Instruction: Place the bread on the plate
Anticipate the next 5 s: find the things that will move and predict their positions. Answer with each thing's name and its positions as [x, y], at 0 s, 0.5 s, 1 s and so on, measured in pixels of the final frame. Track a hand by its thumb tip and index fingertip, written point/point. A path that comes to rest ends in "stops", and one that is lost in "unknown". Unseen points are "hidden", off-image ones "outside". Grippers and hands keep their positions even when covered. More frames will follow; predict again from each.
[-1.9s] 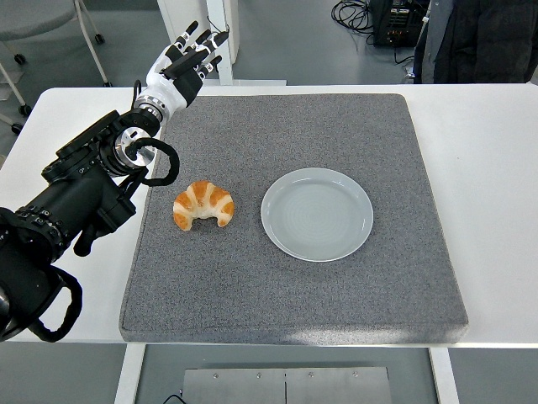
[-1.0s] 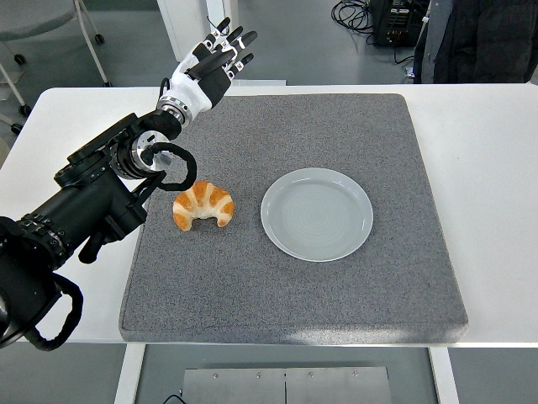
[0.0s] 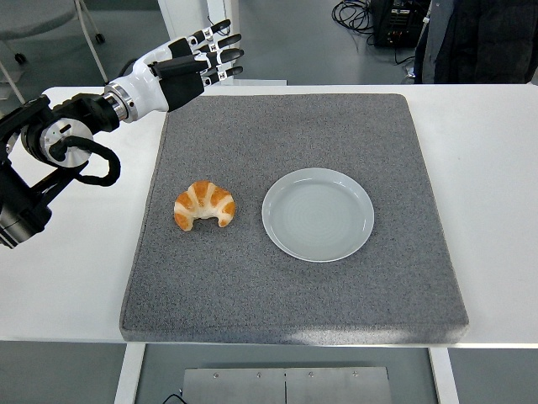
golden croissant: [203, 205] [203, 205] [203, 205] [203, 205] [203, 205] [203, 205] [204, 205] [204, 200] [204, 169] [221, 112] [273, 92]
right black-and-white robot hand: [209, 64]/[230, 22] [224, 121]/[230, 57] [223, 166]/[234, 91] [213, 191]/[246, 114] [203, 216]/[234, 144] [200, 225]/[232, 156] [203, 228]/[234, 169] [207, 215]/[230, 186] [209, 184]/[233, 156] [225, 130]/[252, 100] [273, 112]/[307, 83]

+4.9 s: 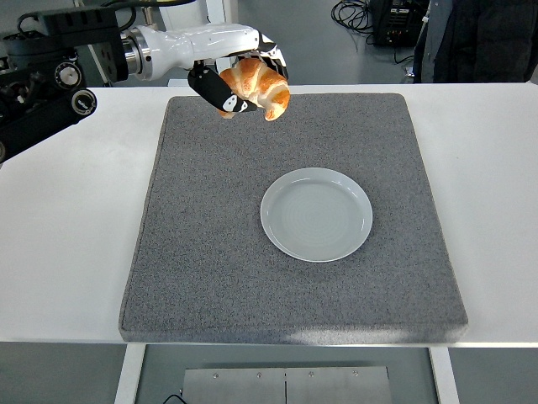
golden croissant: [254, 88] [329, 106] [347, 152] [340, 184] [326, 201] [322, 209] stops
right black-and-white robot hand: [256, 108]/[288, 77] [323, 123]/[365, 99] [343, 168]/[382, 144] [337, 196]/[373, 176] [324, 212]/[359, 194] [321, 221]/[354, 203] [323, 206]/[370, 163] [328, 179]/[382, 112] [338, 107]/[368, 25] [328, 55]/[305, 0] [305, 53]/[278, 0]
human hand on the left: outside outside outside outside outside outside outside [56, 33]/[63, 32] [87, 43]/[92, 50] outside [74, 54]/[78, 59]

